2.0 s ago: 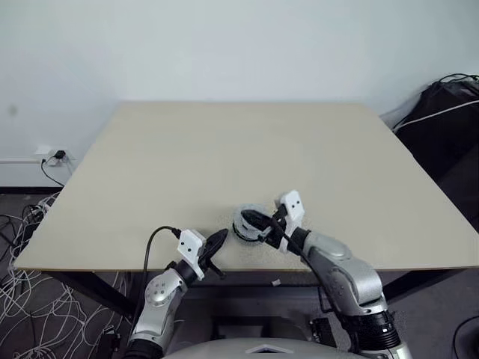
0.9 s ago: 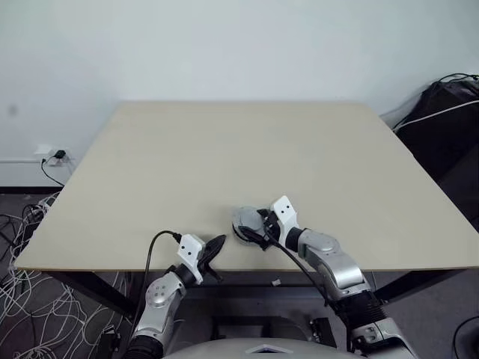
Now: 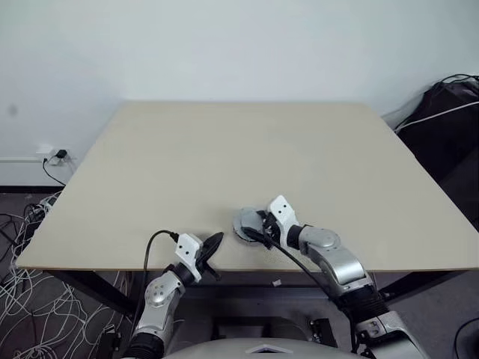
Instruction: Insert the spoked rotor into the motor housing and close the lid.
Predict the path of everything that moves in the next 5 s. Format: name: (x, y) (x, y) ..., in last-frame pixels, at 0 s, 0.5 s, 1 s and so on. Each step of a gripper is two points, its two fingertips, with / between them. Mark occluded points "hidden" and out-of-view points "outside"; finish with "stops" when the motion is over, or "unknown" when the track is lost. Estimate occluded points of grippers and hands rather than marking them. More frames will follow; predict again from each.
left gripper: (222, 232)/(224, 234) (223, 227)/(225, 230) (223, 230)/(225, 232) (225, 228)/(226, 230) (226, 227)/(228, 229) (217, 222)/(219, 224) (228, 203)/(231, 204) (234, 207)/(236, 210) (237, 213)/(238, 216) (241, 216)/(241, 218) (242, 216)/(242, 218)
right gripper: (241, 227)/(256, 212) (240, 230)/(254, 212) (242, 231)/(254, 213) (241, 229)/(255, 212) (242, 230)/(255, 212) (243, 230)/(256, 212) (240, 230)/(253, 212) (239, 230)/(253, 212) (239, 230)/(253, 212) (243, 230)/(255, 214) (253, 227)/(257, 217)

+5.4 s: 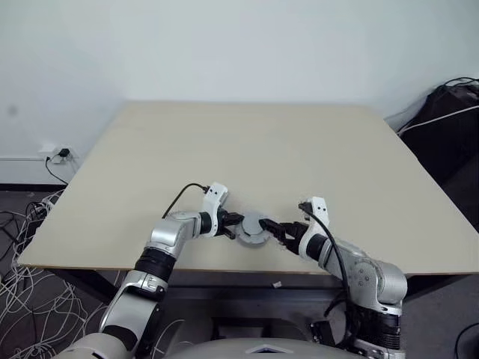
gray round motor lid: (254, 227) (253, 227) (251, 227) (246, 225) (242, 223) (242, 227) (240, 225) (240, 225) (241, 223) (241, 216) (245, 199)
gray round motor housing: (254, 230) (253, 230) (251, 230) (246, 229) (241, 227) (242, 230) (239, 228) (238, 227) (239, 226) (239, 219) (244, 203)
left gripper: (243, 216)/(242, 218) (243, 216)/(242, 218) (242, 216)/(241, 218) (236, 215)/(235, 217) (230, 214)/(229, 217) (231, 215)/(231, 218) (229, 214)/(228, 217) (227, 214)/(226, 217) (224, 217)/(224, 220) (225, 209)/(225, 212) (214, 206)/(215, 209)
right gripper: (260, 225)/(259, 220) (264, 228)/(261, 221) (263, 234)/(258, 224) (257, 231)/(250, 217) (252, 228)/(244, 211) (247, 235)/(238, 219) (245, 230)/(238, 215) (244, 232)/(237, 220) (246, 229)/(240, 216) (246, 222)/(240, 209) (251, 205)/(247, 193)

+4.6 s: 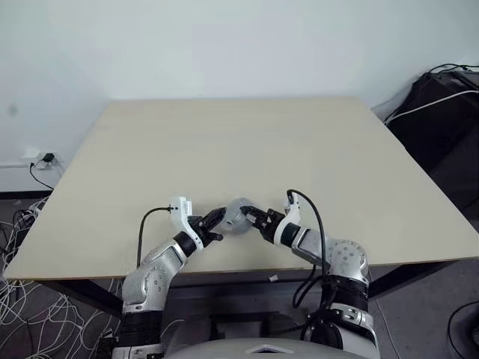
gray round motor lid: (241, 214) (246, 195) (240, 184) (233, 179) (226, 182) (217, 192) (214, 195) (212, 197) (208, 199) (201, 199) (186, 194)
gray round motor housing: (239, 218) (245, 199) (240, 188) (233, 184) (226, 187) (217, 196) (214, 199) (212, 201) (208, 201) (201, 202) (186, 197)
left gripper: (225, 207)/(225, 210) (212, 205)/(213, 208) (202, 202)/(204, 205) (201, 197)/(204, 206) (202, 197)/(207, 212) (200, 195)/(208, 212) (201, 195)/(208, 213) (202, 196)/(207, 213) (199, 196)/(203, 212) (192, 197)/(195, 212) (178, 192)/(181, 206)
right gripper: (246, 220)/(240, 208) (252, 202)/(248, 190) (247, 192)/(245, 178) (241, 188)/(239, 174) (235, 191)/(232, 176) (225, 200)/(222, 185) (223, 202)/(219, 187) (222, 203)/(217, 189) (223, 208)/(218, 195) (229, 218)/(224, 209) (235, 228)/(235, 220)

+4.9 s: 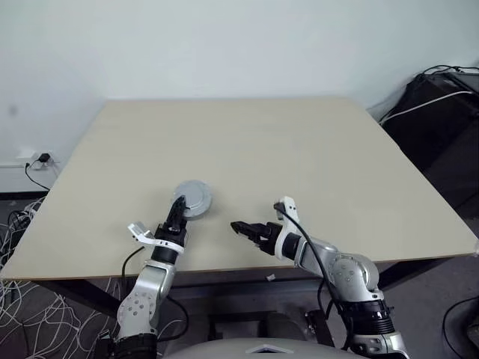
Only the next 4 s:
gray round motor lid: (192, 198) (164, 179) (168, 174) (177, 181) (177, 184) (177, 188) (179, 188) (182, 187) (183, 187)
gray round motor housing: (192, 201) (164, 182) (168, 178) (177, 185) (177, 188) (177, 192) (179, 192) (182, 191) (183, 191)
left gripper: (183, 196)/(186, 210) (156, 177)/(158, 190) (161, 172)/(162, 183) (171, 177)/(172, 188) (174, 173)/(174, 191) (168, 198)/(169, 207) (171, 221)/(195, 210) (160, 208)/(190, 204) (154, 203)/(187, 203)
right gripper: (235, 230)/(231, 224) (236, 220)/(254, 205) (242, 218)/(266, 202) (242, 220)/(266, 205) (240, 220)/(265, 205) (242, 221)/(266, 207) (259, 212)/(287, 202) (292, 213)/(325, 213) (311, 216)/(347, 221)

